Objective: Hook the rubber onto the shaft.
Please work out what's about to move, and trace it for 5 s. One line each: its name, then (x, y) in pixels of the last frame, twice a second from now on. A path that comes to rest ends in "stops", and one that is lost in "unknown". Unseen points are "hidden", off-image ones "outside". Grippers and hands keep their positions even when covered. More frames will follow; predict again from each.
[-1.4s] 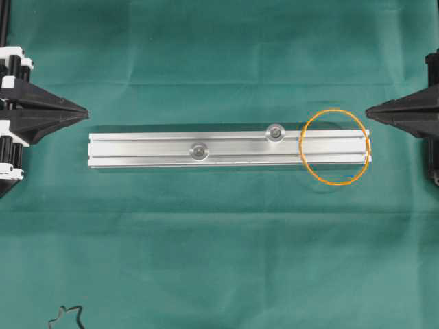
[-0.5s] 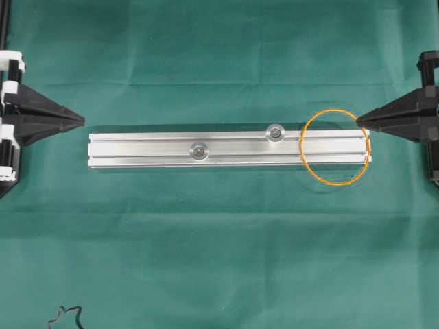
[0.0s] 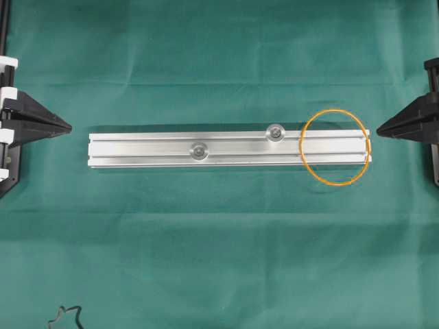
robot's right gripper: (389, 133) (391, 136) (408, 135) (408, 136) (408, 136) (408, 135) (406, 136) (384, 148) (364, 161) (351, 180) (342, 185)

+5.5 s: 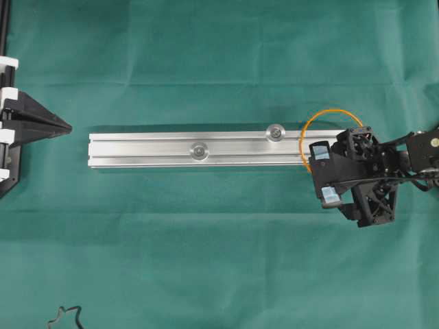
orange rubber band: (335, 147) (335, 147) (334, 149) (334, 149) (334, 149) (331, 138) (327, 132) (325, 129) (315, 130) (287, 132) (284, 136)
robot's right gripper: (338, 188) (338, 188) (341, 187) (341, 187) (342, 186) (347, 172) (349, 159) (348, 158) (340, 160) (306, 160) (300, 160)

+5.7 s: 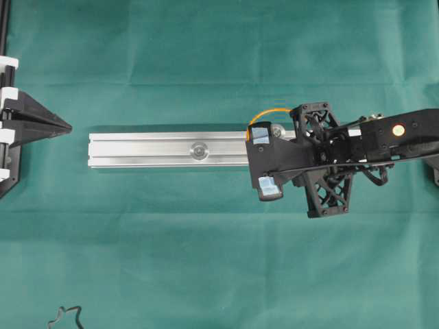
orange rubber band: (281, 143) (281, 141) (280, 145) (279, 153) (277, 158) (278, 162) (281, 165) (277, 166) (274, 165) (265, 165) (251, 158)
robot's right gripper: (293, 167) (293, 167) (293, 170) (293, 178) (291, 183) (293, 191) (295, 200) (281, 203) (276, 204) (258, 209) (227, 192)

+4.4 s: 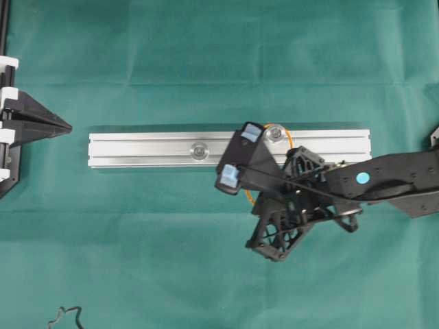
orange rubber band: (268, 166) (252, 160) (244, 150) (239, 144) (237, 139) (237, 139) (237, 139) (236, 139) (233, 139) stops
robot's right gripper: (264, 208) (231, 196) (214, 179) (203, 170) (199, 163) (199, 163) (199, 163) (194, 161) (181, 159) stops

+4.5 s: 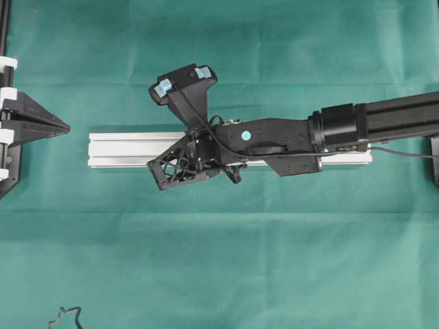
orange rubber band: (230, 139) (230, 139) (229, 139) (230, 140) (232, 144) (235, 144) stops
robot's right gripper: (184, 159) (181, 157) (181, 159) (181, 161) (189, 168) (202, 166) (212, 165) (212, 165) (212, 161) (213, 156) (235, 139)

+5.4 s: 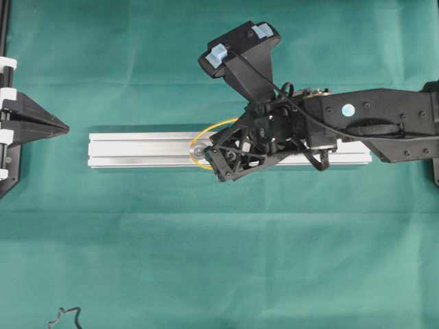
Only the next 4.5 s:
robot's right gripper: (242, 135) (243, 136) (243, 135) (243, 135) (255, 132) (295, 129) (338, 123) (343, 126) (343, 126) unknown

